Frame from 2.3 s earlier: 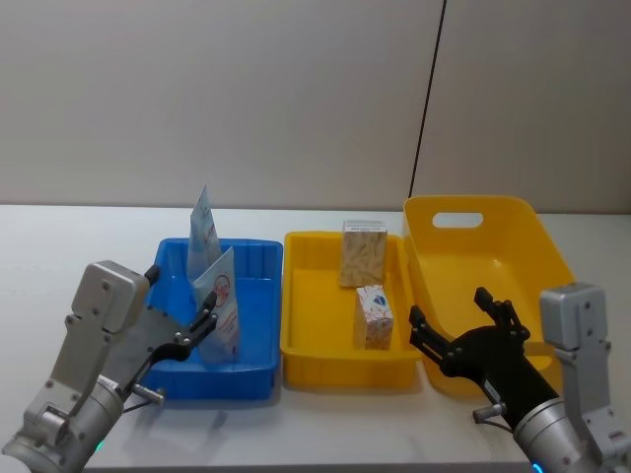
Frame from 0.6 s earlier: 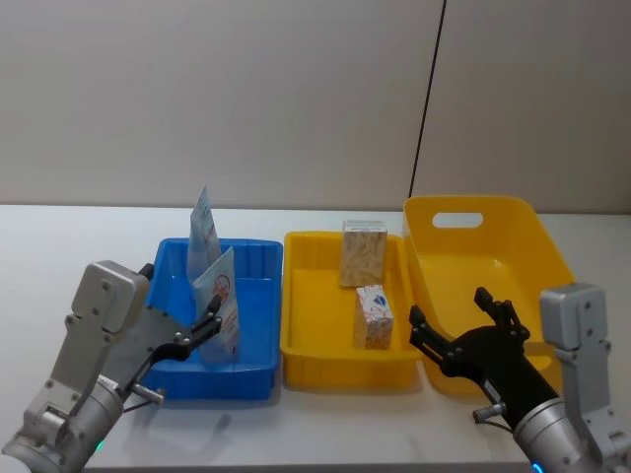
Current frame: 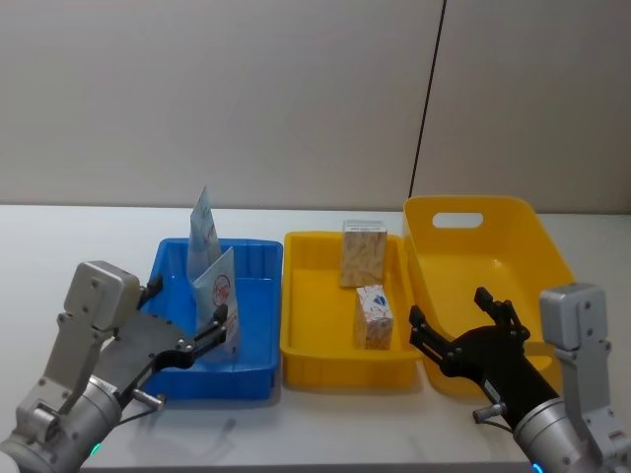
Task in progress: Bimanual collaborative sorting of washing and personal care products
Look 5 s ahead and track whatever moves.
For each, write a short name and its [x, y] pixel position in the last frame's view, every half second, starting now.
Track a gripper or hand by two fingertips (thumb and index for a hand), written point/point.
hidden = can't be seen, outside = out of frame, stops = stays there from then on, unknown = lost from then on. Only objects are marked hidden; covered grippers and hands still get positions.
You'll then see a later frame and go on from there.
light blue cleanser tube: [216, 309] [216, 309] [216, 309] [216, 309] [216, 309] [217, 308] [218, 306] [218, 305] [215, 301] [215, 256] [215, 211]
left gripper: [159, 280]/[224, 308] [152, 289]/[212, 313] [157, 289]/[212, 310] [170, 283]/[221, 301] [183, 278]/[229, 295] [195, 277]/[235, 293] [207, 275]/[242, 290] [221, 280]/[234, 287] [219, 276]/[232, 283] [217, 229]/[230, 236] [215, 182]/[229, 188]

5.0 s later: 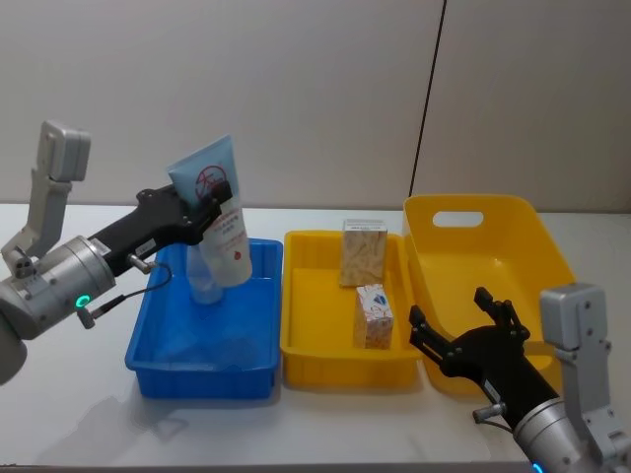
light blue cleanser tube: [215, 211] [255, 233] [274, 260] [271, 268] stops
left gripper: [215, 182]/[229, 188] [256, 202]/[270, 209] [277, 232]/[291, 238] [275, 239]/[288, 246] stops
right gripper: [414, 309]/[480, 291] [414, 309]/[480, 291] [414, 309]/[480, 291] [411, 312]/[476, 293] [372, 326]/[432, 299] [323, 334]/[380, 301] [301, 327]/[357, 287] [264, 325]/[317, 279] [251, 318]/[301, 278] [248, 310]/[291, 279] [254, 302]/[282, 286]

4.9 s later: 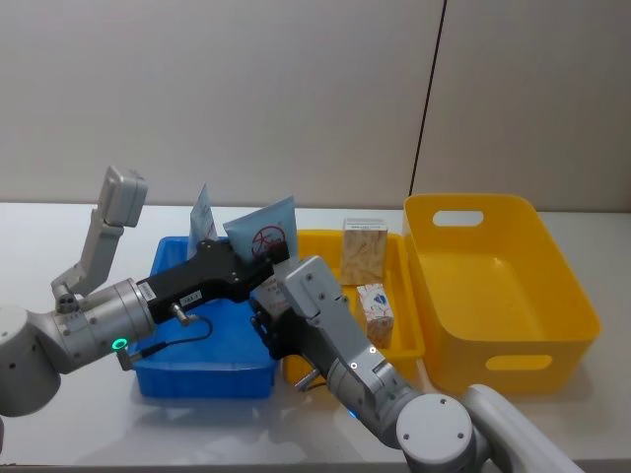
light blue cleanser tube: [271, 270] [276, 272] [309, 244] [386, 225] [473, 211] [559, 197] [582, 225] [579, 255] [571, 290] [564, 300] [558, 300]
left gripper: [274, 242]/[287, 249] [269, 235]/[294, 253] [264, 230]/[299, 259] stops
right gripper: [253, 303]/[282, 286] [266, 301]/[292, 285] [301, 271]/[328, 259] [375, 252]/[403, 244] [458, 237]/[487, 233] [540, 223]/[571, 223] [561, 248]/[593, 249] [552, 254]/[603, 257] [544, 257]/[610, 261] [540, 258]/[607, 263] [534, 258]/[600, 266]

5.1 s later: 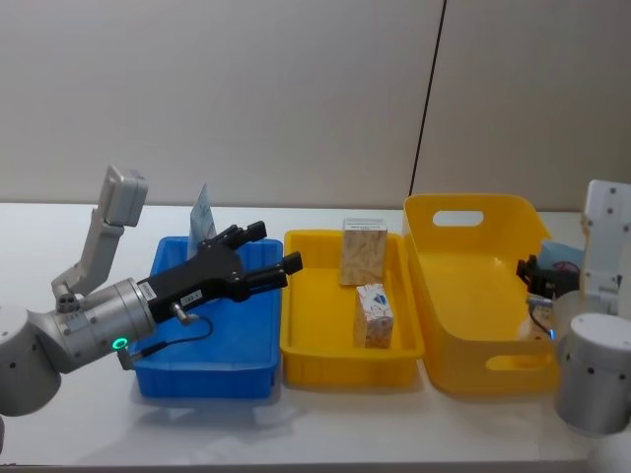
light blue cleanser tube: [557, 300] [548, 283] [538, 266] [540, 263] [541, 267] [545, 275] [542, 268] [530, 238] [525, 214] [525, 204] [525, 201]
right gripper: [533, 258]/[598, 267] [523, 240]/[592, 249] [512, 223]/[585, 232] [513, 214]/[587, 215] [512, 218]/[587, 215] [515, 230]/[589, 231] [517, 224]/[588, 233] [514, 191]/[581, 208] [513, 165]/[579, 188] [513, 153]/[580, 178] [513, 149]/[580, 174]

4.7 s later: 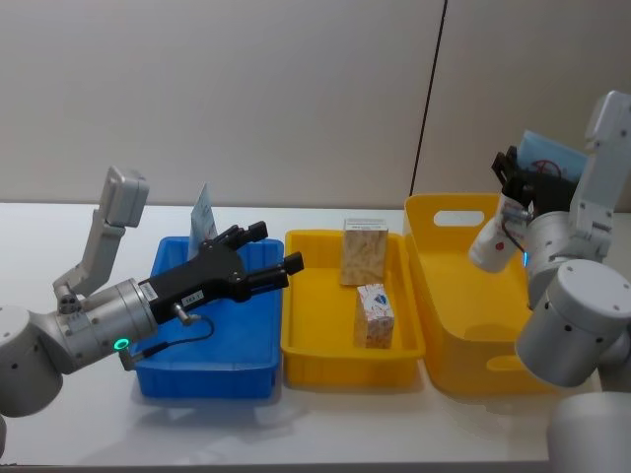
light blue cleanser tube: [525, 202] [525, 201] [522, 212] [519, 223] [516, 234] [489, 271] [462, 309] [449, 329] stops
blue plastic bin: [208, 318] [208, 318] [208, 318] [208, 318] [208, 318] [202, 319] [196, 320] stops
shallow yellow bin: [349, 310] [349, 310] [349, 310] [349, 310] [349, 310] [342, 311] [336, 312] stops
yellow basket with handles: [496, 295] [496, 295] [496, 295] [496, 295] [496, 295] [490, 303] [484, 312] [483, 326] stops
small white printed box: [374, 316] [374, 316] [374, 316] [374, 316] [374, 316] [364, 318] [355, 319] stops
left gripper: [264, 229]/[301, 260] [264, 229]/[301, 260] [259, 235]/[297, 266] [253, 240]/[294, 273] [247, 246]/[291, 279] [223, 256]/[273, 287] [199, 265]/[255, 296] [170, 269]/[233, 300] [152, 267]/[219, 298] stops
right gripper: [513, 150]/[580, 175] [513, 148]/[580, 173] [506, 159]/[577, 181] [499, 169]/[574, 188] [492, 180]/[571, 195] [462, 231]/[536, 232] [431, 282]/[500, 270] [415, 308]/[482, 289] stops

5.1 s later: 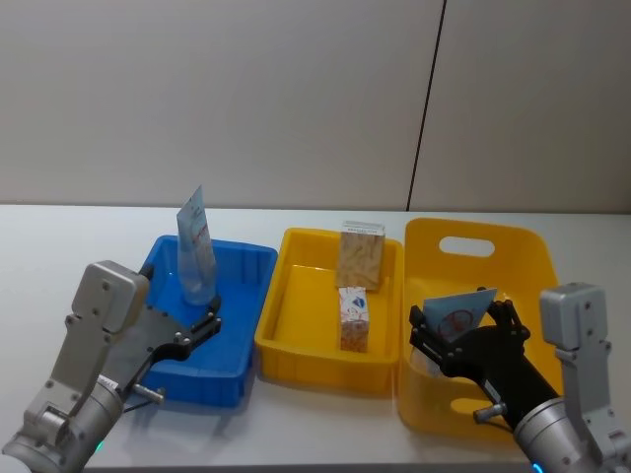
light blue cleanser tube: [449, 331] [449, 331] [445, 280] [272, 236] [208, 311] [211, 315] [211, 315] [211, 315] [212, 315] [218, 314] [226, 314]
shallow yellow bin: [332, 312] [332, 312] [331, 313] [331, 313] [331, 313] [331, 313] [331, 313] [331, 313] [332, 312] [334, 307] [333, 298]
yellow basket with handles: [483, 330] [483, 330] [481, 333] [481, 334] [481, 334] [481, 334] [481, 334] [496, 323] stops
beige patterned box: [360, 256] [360, 256] [360, 256] [360, 256] [360, 256] [360, 256] [360, 256] [360, 256] [360, 256] [359, 252] [348, 241]
small white printed box: [353, 319] [353, 319] [353, 319] [353, 319] [353, 319] [353, 319] [353, 319] [353, 319] [354, 319] [357, 314] [358, 301]
human hand: outside [522, 272]/[496, 252] [460, 241]/[464, 216] [291, 205]/[288, 175] [201, 281]/[186, 277] [298, 310]/[270, 299] [608, 372]/[595, 340] [522, 307]/[502, 289] [301, 341]/[269, 322] [297, 364]/[249, 349] [315, 342]/[313, 317]

